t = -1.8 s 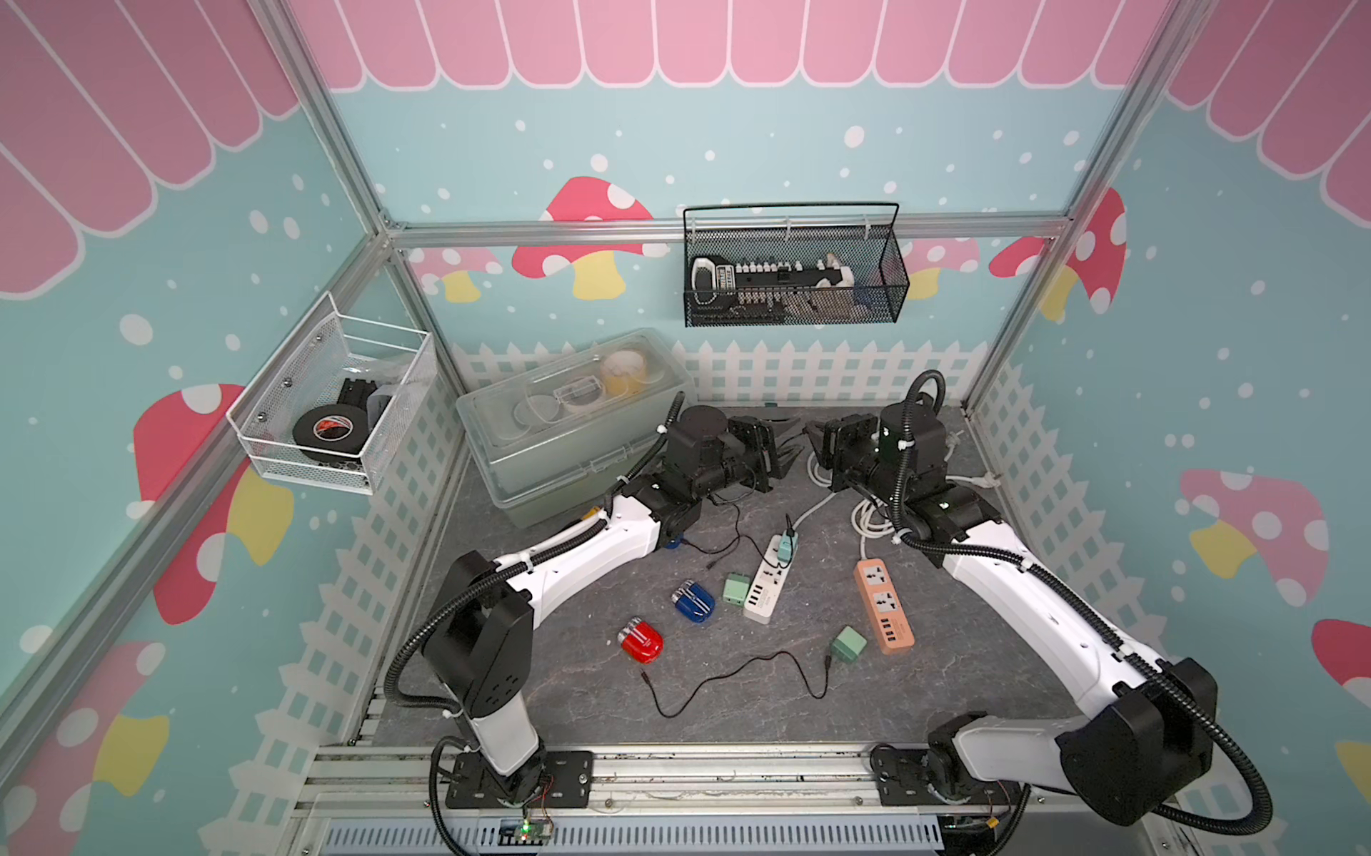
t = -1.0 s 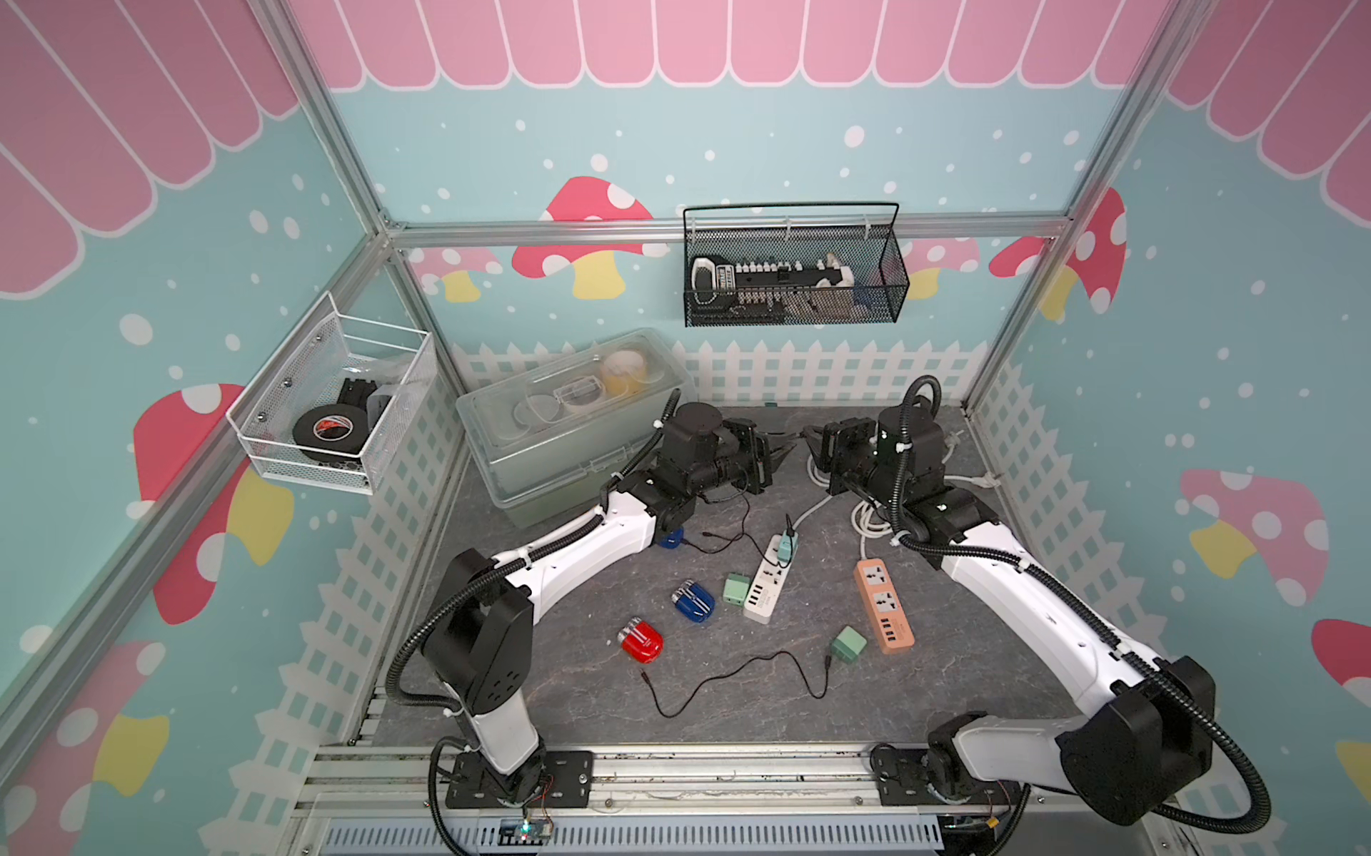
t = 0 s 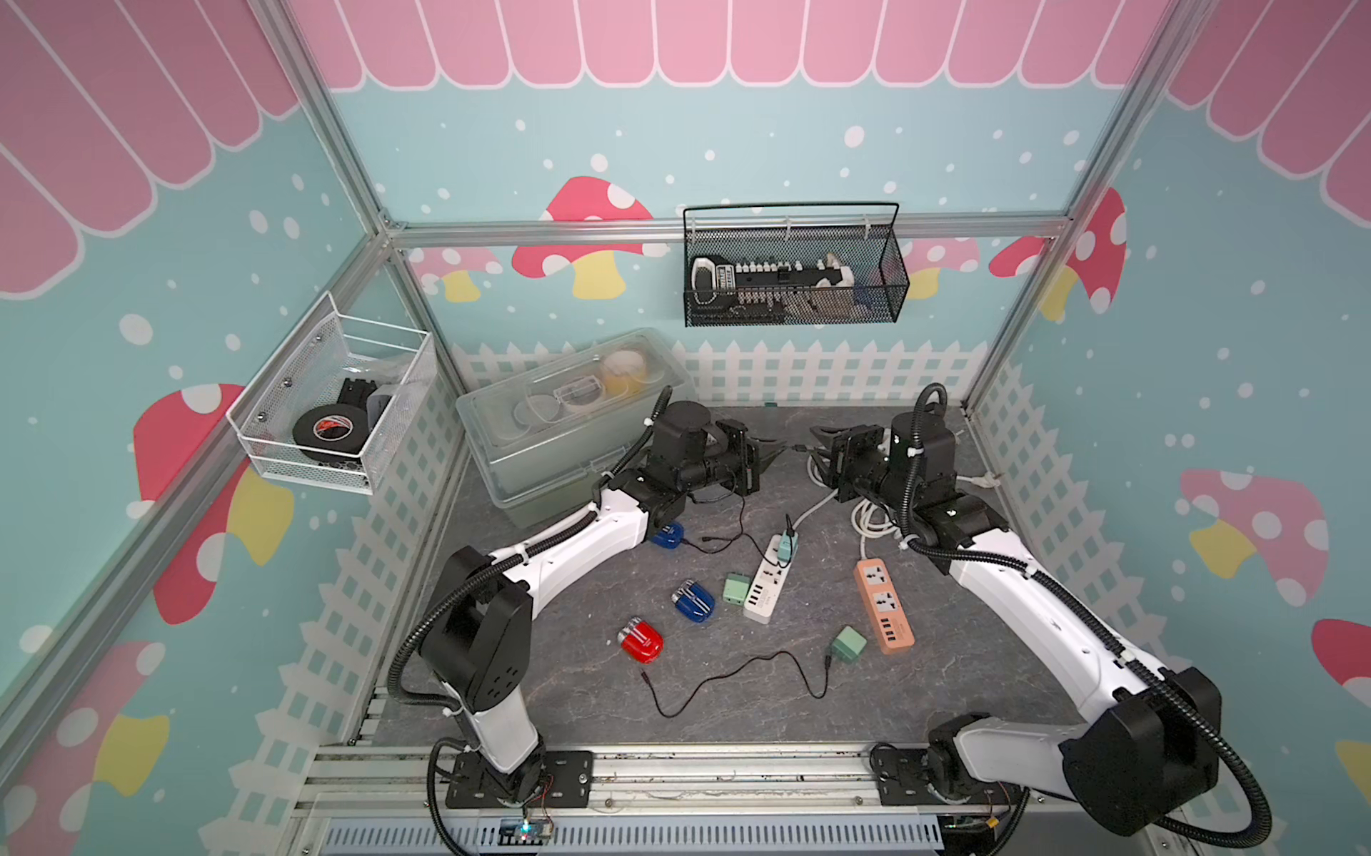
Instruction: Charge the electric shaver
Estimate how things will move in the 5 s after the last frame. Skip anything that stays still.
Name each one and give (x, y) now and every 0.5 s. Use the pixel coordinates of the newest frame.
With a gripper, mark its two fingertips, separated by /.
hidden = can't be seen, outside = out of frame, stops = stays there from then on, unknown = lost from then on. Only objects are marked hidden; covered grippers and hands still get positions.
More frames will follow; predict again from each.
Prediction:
black USB cable: (743, 505) (744, 505) (752, 505) (752, 507) (748, 507) (748, 507) (707, 492) (664, 474) (686, 492) (677, 518) (598, 513)
robot's left gripper: (785, 444)/(785, 443) (785, 444)/(785, 443) (793, 452)/(794, 435) (797, 454)/(797, 443) (793, 450)/(794, 446) (791, 450)/(791, 448) (707, 412)/(707, 410) (625, 418)/(624, 416) (711, 439)/(711, 437) (727, 506)/(727, 505) (625, 427)/(625, 425)
robot's right gripper: (813, 429)/(810, 447) (808, 437)/(808, 438) (805, 440)/(805, 441) (800, 441)/(800, 442) (798, 445)/(798, 445) (799, 444)/(799, 455) (782, 466)/(797, 477) (723, 548)/(746, 553) (741, 536)/(766, 545) (809, 481)/(831, 496) (791, 488)/(814, 501)

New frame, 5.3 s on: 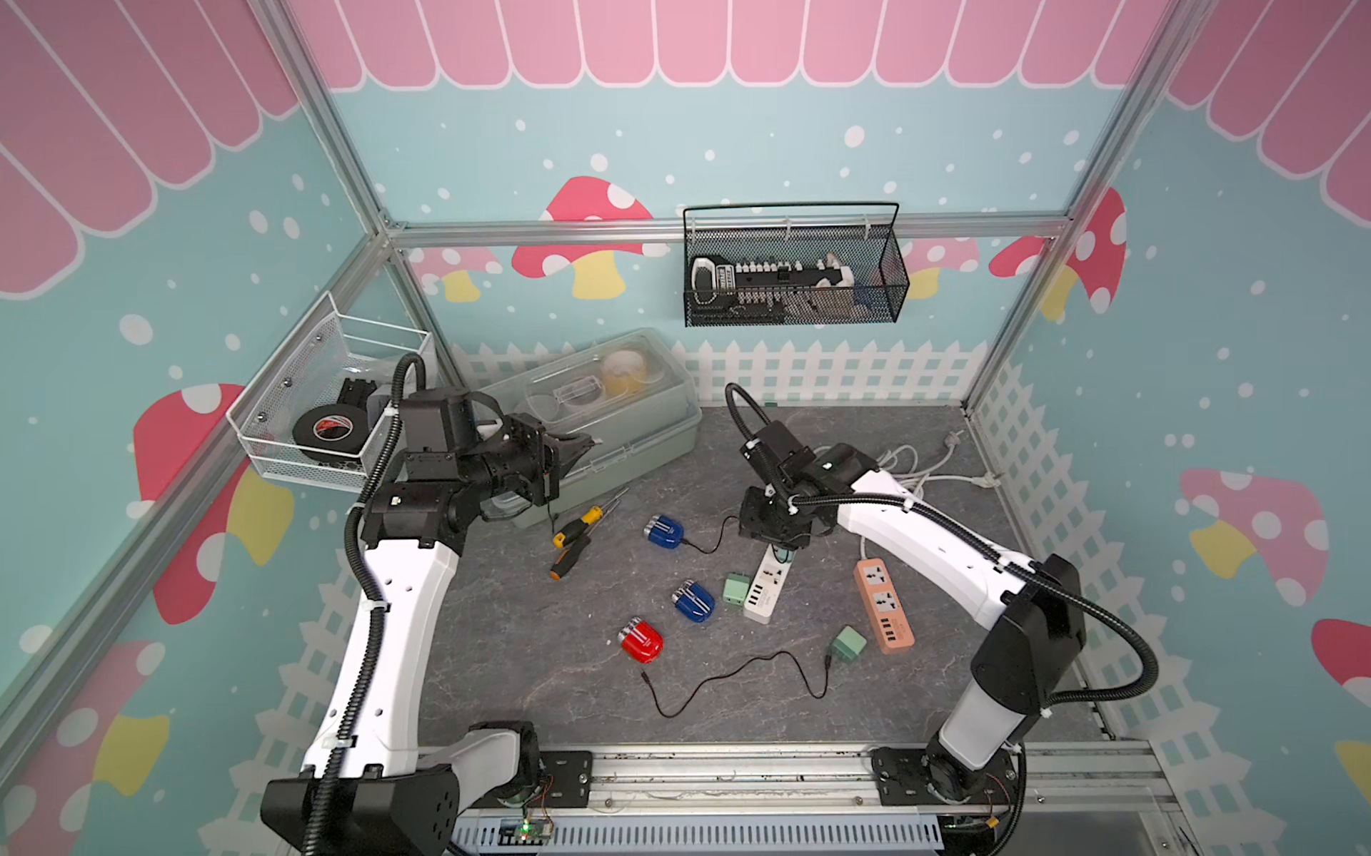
green charger cube: (735, 588) (735, 588) (736, 588) (738, 574) (741, 550) (743, 526) (743, 458) (745, 428) (741, 428) (738, 430) (737, 438)
black USB cable: (551, 509) (568, 561) (573, 569) (579, 569) (586, 569) (593, 569) (625, 535) (643, 524) stops
robot's left gripper: (588, 442)/(588, 440) (592, 495)/(592, 494) (612, 519)/(612, 518) (619, 528)/(619, 526) (627, 530)/(627, 528) (654, 509)/(654, 508) (689, 457)/(689, 456) (694, 447)/(694, 447) (702, 443)/(701, 442) (711, 444)/(711, 443) (712, 460)/(712, 459)
robot's right gripper: (742, 530)/(766, 538) (723, 567)/(748, 571) (724, 563)/(753, 571) (731, 584)/(760, 593) (736, 587)/(754, 594) (736, 509)/(751, 523) (745, 439)/(748, 456) (752, 410)/(749, 426) stops

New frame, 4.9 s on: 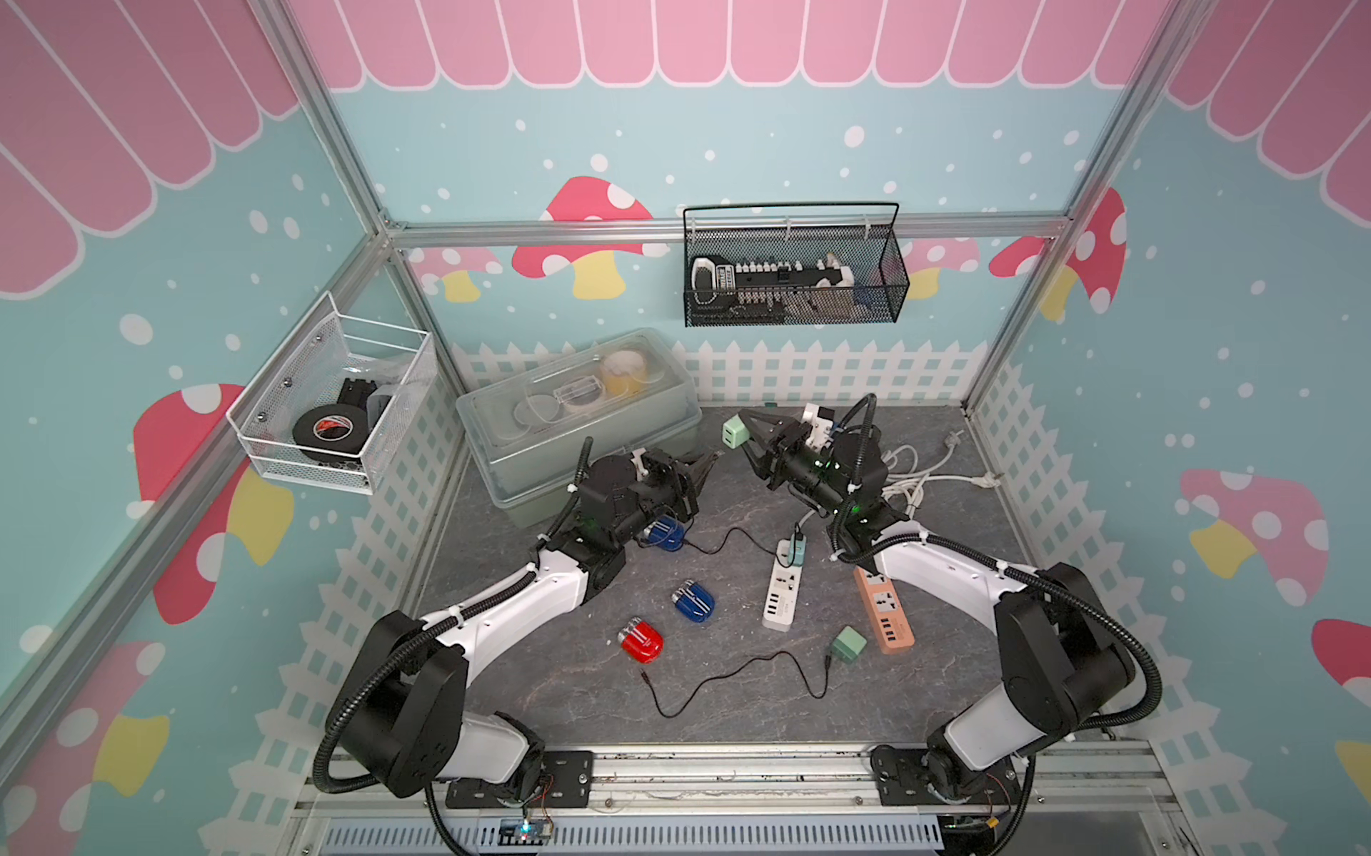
green charger cube: (735, 432) (748, 462) (763, 543) (765, 565) (763, 565) (766, 558) (767, 556) (770, 555) (773, 553) (777, 547) (781, 544)
black USB cable: (653, 524) (638, 507) (642, 571) (659, 590) (681, 593) (695, 594) (698, 595) (701, 595) (704, 593) stops
robot's left gripper: (713, 456)/(713, 455) (691, 437)/(691, 436) (695, 513)/(696, 513) (721, 556)/(722, 556) (737, 557)/(738, 558) (755, 556)/(756, 557) (754, 554)/(755, 555) (757, 552)/(758, 553) (757, 551)/(758, 552) (766, 547)/(767, 548) (767, 540)/(768, 541)
robot's right gripper: (742, 413)/(739, 429) (749, 444)/(753, 461) (756, 532)/(769, 549) (753, 559)/(769, 574) (756, 557)/(773, 572) (757, 549)/(773, 565) (758, 548)/(774, 563) (761, 547)/(777, 563) (762, 545)/(778, 561) (770, 539)/(786, 556) (768, 533)/(783, 550)

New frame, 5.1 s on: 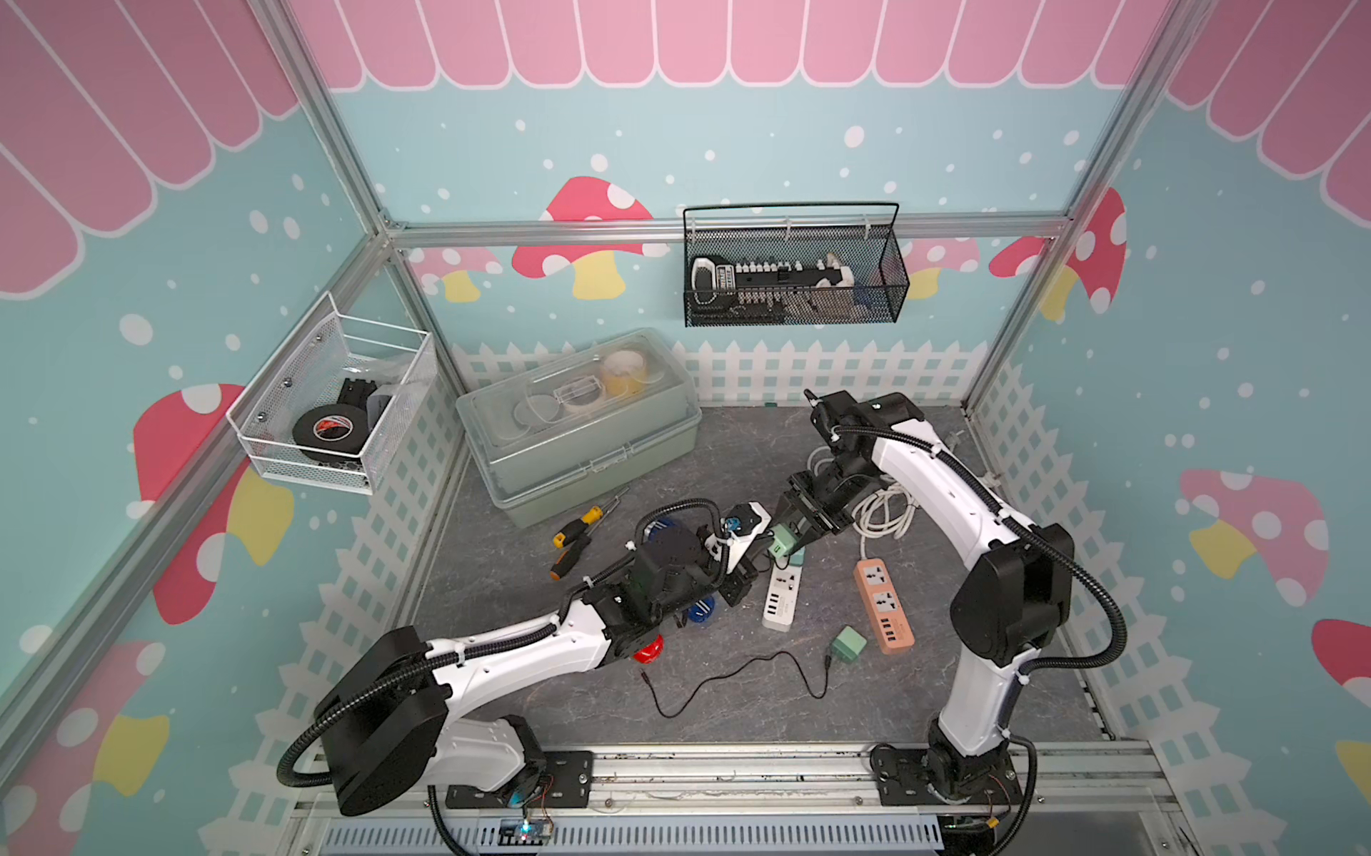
green charger cube: (782, 544) (784, 544) (774, 531) (764, 518) (756, 501) (756, 487) (759, 476) (763, 438) (765, 422) (773, 420) (790, 408)
black USB cable: (713, 588) (716, 588) (718, 577) (720, 566) (722, 553) (728, 543) (739, 523) (747, 488) (752, 476) (755, 476) (749, 458)
robot's left gripper: (770, 540)/(771, 541) (772, 540)/(778, 547) (750, 544)/(769, 565) (714, 531)/(741, 543) (708, 548)/(732, 532) (694, 504)/(717, 484) (703, 506)/(718, 475) (744, 477)/(742, 435) (757, 464)/(751, 421) (757, 450)/(756, 445) (745, 478)/(743, 459)
robot's right gripper: (772, 533)/(787, 551) (775, 534)/(790, 552) (765, 535)/(780, 553) (765, 528)/(779, 547) (749, 492)/(758, 512) (747, 465)/(763, 479) (753, 465)/(773, 473) (756, 406)/(775, 411) (759, 406)/(778, 408) (764, 406)/(783, 408) (790, 391)/(806, 400)

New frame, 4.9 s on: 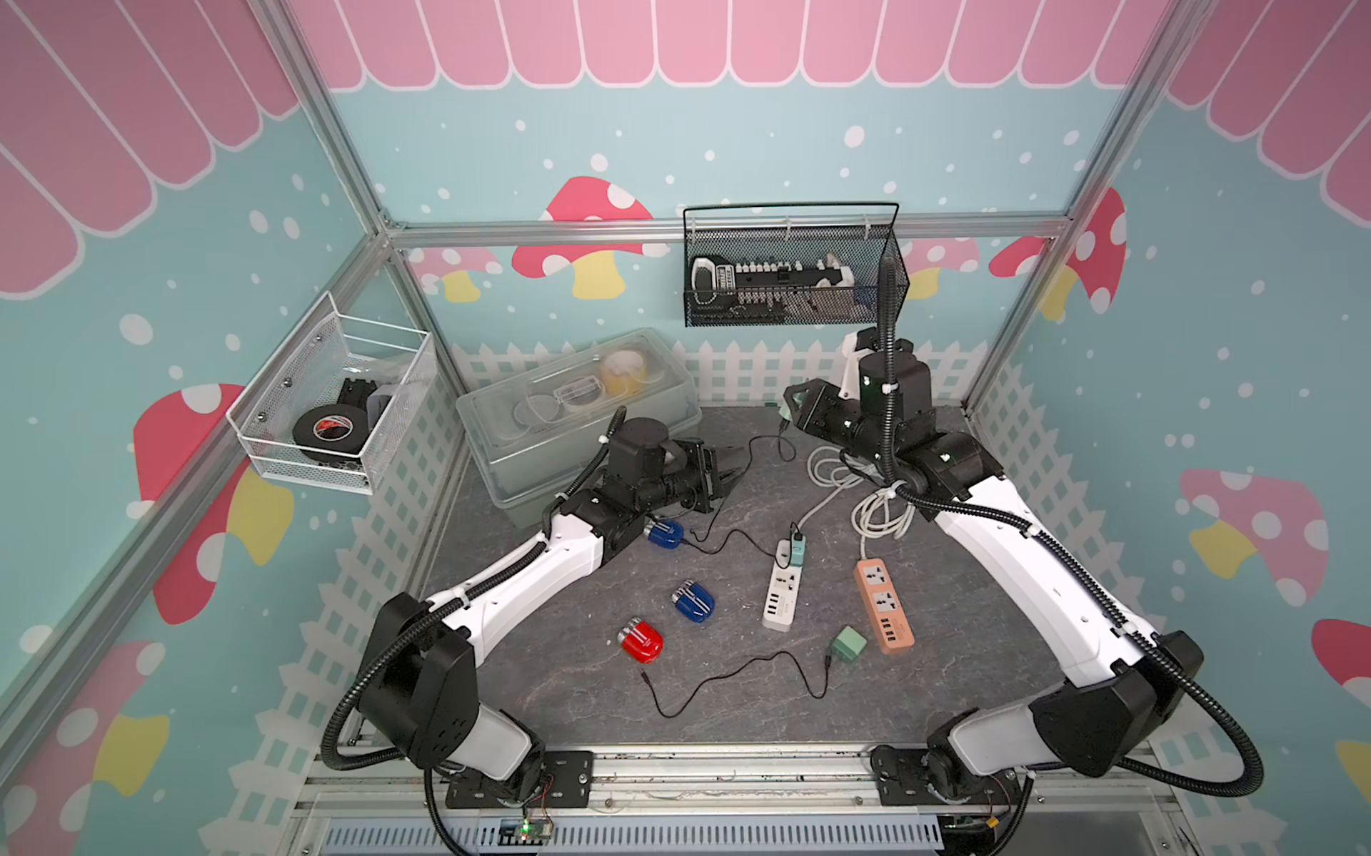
green charger cube: (791, 407) (788, 413) (786, 419) (782, 446) (782, 445) (782, 446) (782, 448) (765, 466) (758, 526) (786, 582) (786, 586)
black USB cable: (750, 456) (745, 465) (741, 475) (742, 502) (743, 505) (745, 502) (747, 498) (736, 509) (723, 558) (734, 601) (733, 601)
robot's left gripper: (745, 468)/(743, 450) (755, 448)/(751, 418) (739, 400)/(753, 382) (756, 428)/(786, 432) (754, 446)/(781, 449) (762, 454)/(782, 455) (770, 453)/(782, 453) (754, 462)/(766, 462) (750, 549)/(764, 551) (789, 587)/(803, 590) (781, 581)/(795, 584)
robot's right gripper: (788, 392)/(806, 400) (794, 414)/(808, 425) (785, 403)/(792, 421) (775, 434)/(781, 455) (779, 429)/(782, 451) (777, 433)/(779, 455) (779, 433)/(780, 455) (797, 443)/(801, 476) (853, 498)/(876, 521) (879, 536)/(908, 554) (883, 540)/(912, 558)

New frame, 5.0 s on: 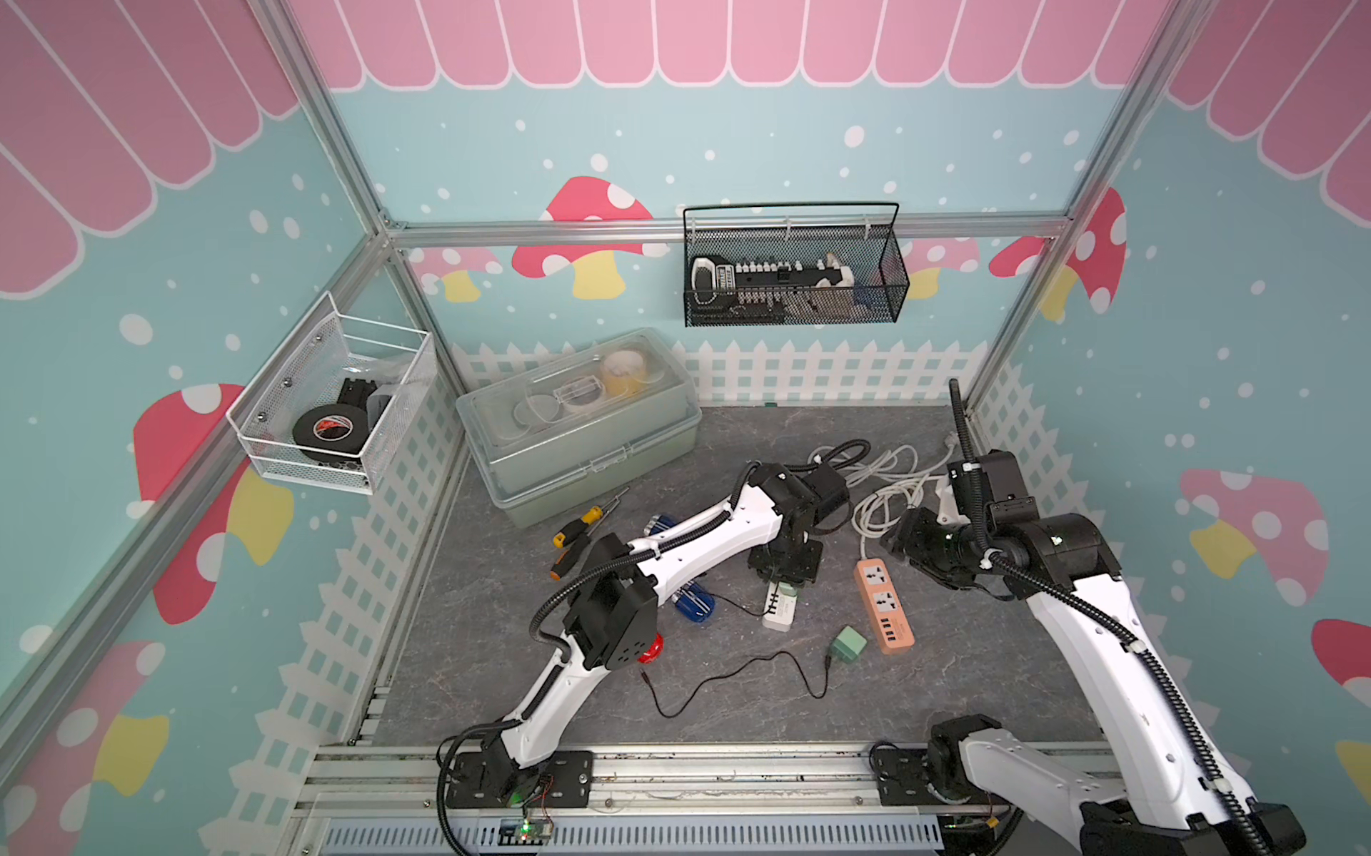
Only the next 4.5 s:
green charger cube: (786, 586) (786, 582) (783, 580) (781, 579) (780, 576) (769, 567) (752, 554) (745, 547) (742, 543) (737, 539)
black USB cable: (733, 601) (733, 599) (730, 597) (727, 596) (726, 595) (717, 588) (704, 575) (697, 567) (693, 563) (691, 558)
white power strip: (784, 584) (784, 584) (780, 583) (777, 582) (775, 582) (765, 572) (748, 556) (741, 550) stops
robot's left gripper: (781, 581)/(795, 584) (782, 576)/(796, 579) (781, 577)/(794, 580) (776, 574)/(789, 577) (775, 571)/(788, 574) (775, 568)/(788, 572) (746, 545)/(758, 548) (736, 536)/(748, 538) stops
robot's right gripper: (883, 540)/(912, 558) (884, 539)/(913, 556) (883, 538)/(911, 555) (882, 549)/(911, 565) (879, 571)/(904, 588) (879, 574)/(903, 591) (879, 574)/(902, 591) stops

